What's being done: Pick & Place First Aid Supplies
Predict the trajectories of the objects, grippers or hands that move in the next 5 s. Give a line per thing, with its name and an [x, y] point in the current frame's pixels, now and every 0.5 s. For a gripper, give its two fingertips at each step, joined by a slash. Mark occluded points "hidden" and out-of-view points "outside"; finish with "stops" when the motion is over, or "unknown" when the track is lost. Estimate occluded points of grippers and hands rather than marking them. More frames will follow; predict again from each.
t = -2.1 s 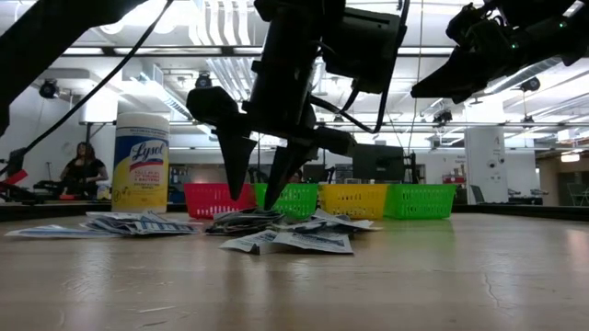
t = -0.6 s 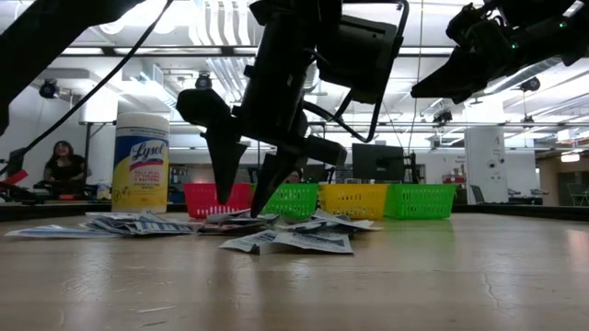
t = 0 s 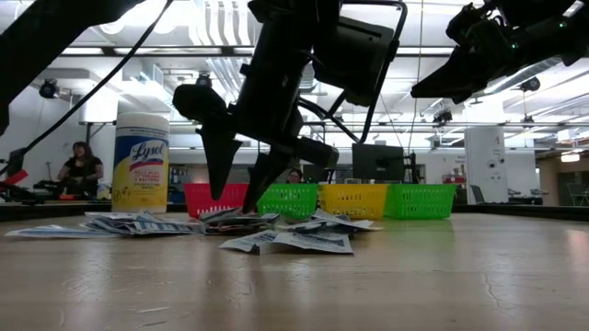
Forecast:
robot's left gripper: [211, 197]/[239, 210] [211, 197]/[239, 211] [205, 201]/[234, 215] [206, 202]/[234, 216] [209, 204]/[238, 217] [207, 206]/[230, 217] [214, 209]/[224, 215] [215, 210]/[220, 213] [209, 194]/[215, 197] [194, 201]/[199, 205] [198, 206]/[203, 210]

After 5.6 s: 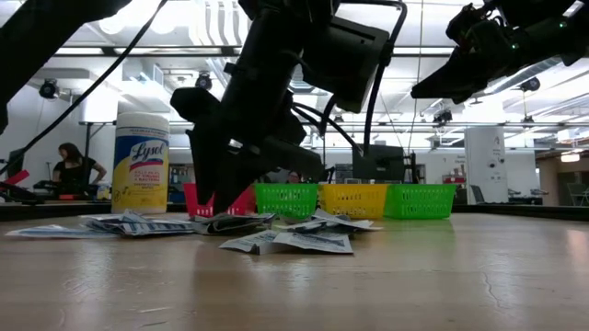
small white first aid packet: [214, 220] [214, 220] [210, 223] [209, 224] [208, 224] [208, 222] [217, 207] [253, 160] [292, 143] [330, 125] [340, 139]
robot's left gripper: [197, 202]/[211, 213] [183, 202]/[197, 214] [177, 210]/[190, 222] [184, 222]/[192, 230] [192, 222]/[196, 225] [194, 219]/[196, 221] [202, 210]/[202, 210] [277, 129]/[277, 129] [348, 75]/[348, 75] [335, 107]/[335, 107] [345, 148]/[345, 148]

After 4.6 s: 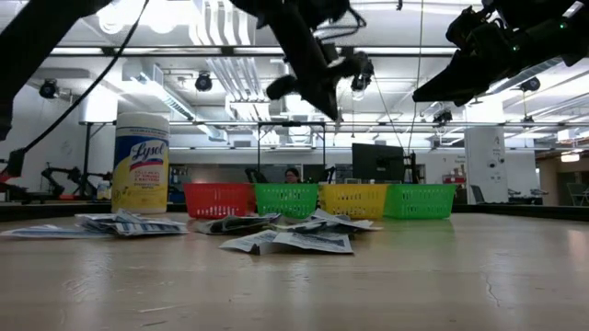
small white first aid packet: [338, 121] [341, 143] [343, 165] [346, 187] hidden hidden hidden hidden hidden hidden hidden
robot's left gripper: [334, 116]/[334, 116] [345, 155]/[345, 155] [345, 174]/[345, 174] [344, 175]/[344, 175] [342, 175]/[346, 174] [339, 148]/[358, 139] [281, 132]/[303, 124] [204, 184]/[222, 189] [198, 201]/[217, 208] [195, 222]/[215, 229] [198, 232]/[214, 237]

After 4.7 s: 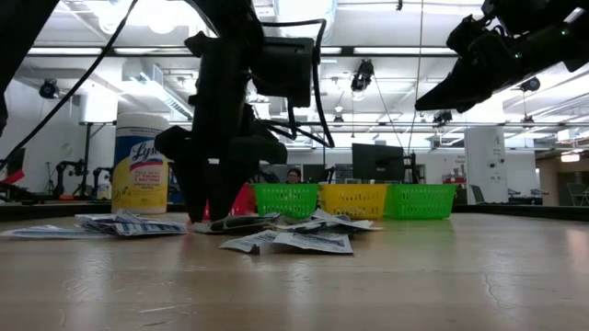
small white first aid packet: [212, 225] [212, 225] [204, 222] [202, 222] [202, 222] [202, 222] [202, 222] [197, 221] [193, 220] [191, 217] [189, 215]
pile of gray-white packets: [237, 223] [237, 223] [228, 223] stops
robot's left gripper: [194, 229]/[214, 235] [199, 242]/[209, 245] [206, 203]/[215, 205] [201, 206]/[209, 209] [212, 199]/[212, 207] [214, 191]/[205, 198] [227, 202]/[219, 210] [220, 219]/[208, 224] [206, 230]/[196, 233] [211, 226]/[206, 227] [209, 221]/[206, 221]

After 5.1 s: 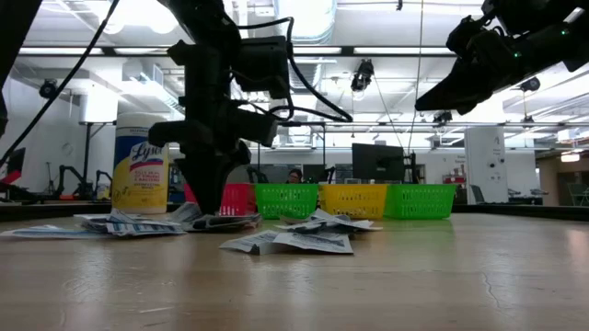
small white first aid packet: [189, 214] [186, 202] [287, 117] [312, 134] [338, 151] [349, 177] hidden hidden hidden hidden hidden
robot's left gripper: [210, 217]/[209, 218] [204, 205]/[204, 205] [298, 113]/[298, 113] [340, 97]/[340, 97] [344, 131]/[344, 131] [348, 173]/[348, 173] [347, 184]/[347, 184] [344, 184]/[349, 184] [333, 142]/[350, 139] [274, 114]/[291, 105] [224, 161]/[243, 157]

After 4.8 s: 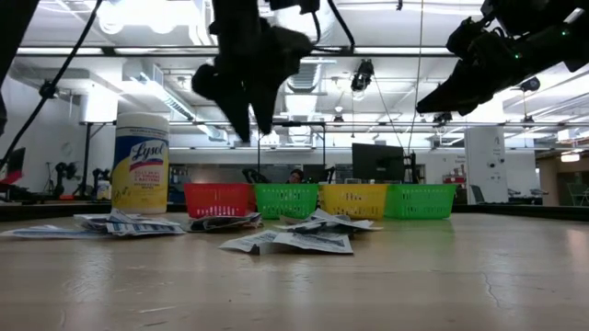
robot's left gripper: [246, 139]/[265, 133] [212, 191]/[229, 190] [211, 200]/[229, 200] [203, 217]/[222, 221] [202, 203]/[221, 207] [191, 212]/[209, 218] [183, 227]/[200, 236] [187, 231]/[201, 237] [207, 220]/[219, 223] [218, 201]/[230, 203] [212, 201]/[231, 205]

